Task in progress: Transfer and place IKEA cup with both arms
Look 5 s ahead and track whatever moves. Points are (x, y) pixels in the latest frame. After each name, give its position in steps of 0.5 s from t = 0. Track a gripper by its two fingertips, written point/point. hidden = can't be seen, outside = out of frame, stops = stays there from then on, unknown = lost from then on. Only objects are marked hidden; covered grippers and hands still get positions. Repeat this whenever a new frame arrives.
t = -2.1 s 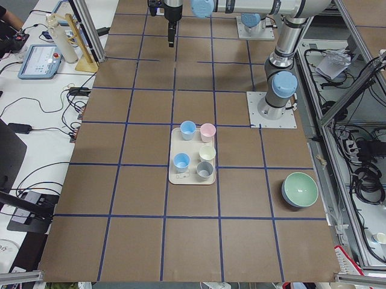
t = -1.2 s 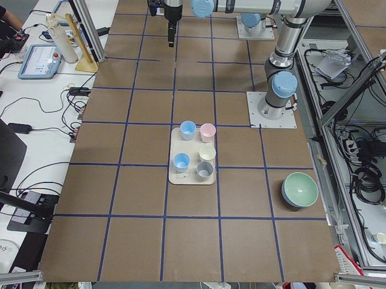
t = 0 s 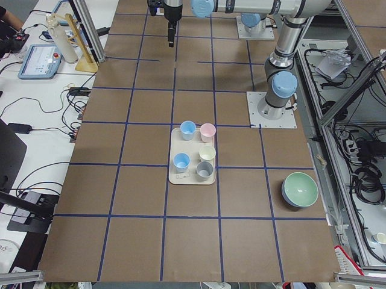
robot's left gripper: (171, 47)/(172, 36) (171, 47)/(172, 36) (171, 47)/(172, 36) (171, 48)/(173, 36) (171, 48)/(172, 35) (172, 50)/(171, 34) (173, 47)/(169, 28) (173, 43)/(168, 24) (174, 17)/outside (174, 3)/outside outside
robot's right gripper: outside outside outside outside outside outside outside/(178, 2) outside stops

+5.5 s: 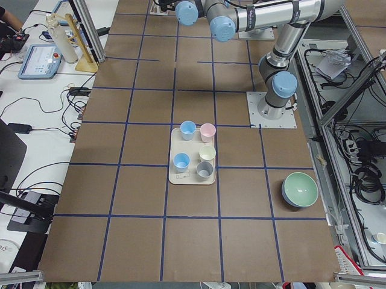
yellow cup: hidden hidden hidden hidden hidden hidden (174, 53) (173, 91) (174, 122) (179, 134) (182, 144)
robot's left gripper: outside outside outside outside outside (177, 8)/(177, 8) (174, 48)/(174, 47) (174, 87)/(174, 86) (178, 121)/(178, 121) (180, 136)/(180, 135) (184, 138)/(184, 138)
robot's right gripper: outside outside outside outside outside outside outside/(178, 1) outside/(185, 2) (187, 2)/outside (187, 0)/outside outside

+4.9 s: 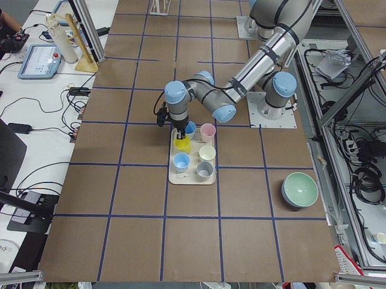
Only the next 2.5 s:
robot's left gripper: (184, 138)/(184, 138) (184, 141)/(185, 133) (177, 125)/(180, 109) (173, 85)/(174, 72) (183, 57)/(183, 45) (188, 53)/(187, 41)

